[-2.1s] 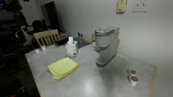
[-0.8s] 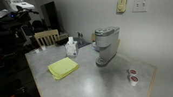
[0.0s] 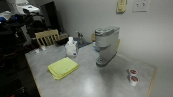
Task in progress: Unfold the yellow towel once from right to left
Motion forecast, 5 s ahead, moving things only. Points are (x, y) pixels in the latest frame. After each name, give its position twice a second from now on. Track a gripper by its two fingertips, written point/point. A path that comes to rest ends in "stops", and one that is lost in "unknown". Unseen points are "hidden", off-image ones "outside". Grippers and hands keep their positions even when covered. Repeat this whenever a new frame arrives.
gripper: (37, 41)/(35, 37) (42, 45)/(40, 40) (48, 52)/(45, 48) (48, 52)/(44, 48) (52, 54)/(48, 49) (58, 58)/(54, 53) (62, 60)/(58, 55) (62, 64)/(57, 59) (66, 72)/(62, 66) (67, 72)/(63, 66) (70, 74)/(65, 67)

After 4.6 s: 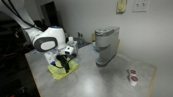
yellow towel: (63, 68) (63, 68) (63, 68) (63, 68) (65, 70) stops
gripper: (67, 72)/(63, 66) (70, 74)/(66, 68) (68, 72)/(65, 65) (67, 71)/(64, 63) (70, 74)/(67, 65) (70, 74)/(67, 66) (70, 72)/(67, 64) (70, 73)/(67, 66) (71, 74)/(68, 67) (71, 75)/(68, 67) (71, 76)/(69, 68)

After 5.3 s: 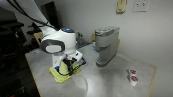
yellow towel: (65, 71) (65, 71) (65, 70) (64, 69) (63, 67) (62, 66) (62, 66) stops
gripper: (71, 75)/(69, 70) (70, 73)/(70, 72) (70, 70)/(70, 70) (67, 63)/(67, 63) (64, 58)/(64, 58) (62, 55)/(61, 54) (58, 55)/(57, 55) (55, 56)/(54, 55) (54, 55)/(54, 54) stops

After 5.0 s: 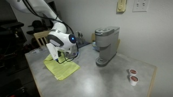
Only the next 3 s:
gripper: (54, 54)/(54, 54) (54, 55)/(53, 53) (56, 57)/(52, 51) (60, 59)/(56, 52) (62, 59)/(58, 53) (60, 60)/(56, 53) (57, 57)/(54, 51)

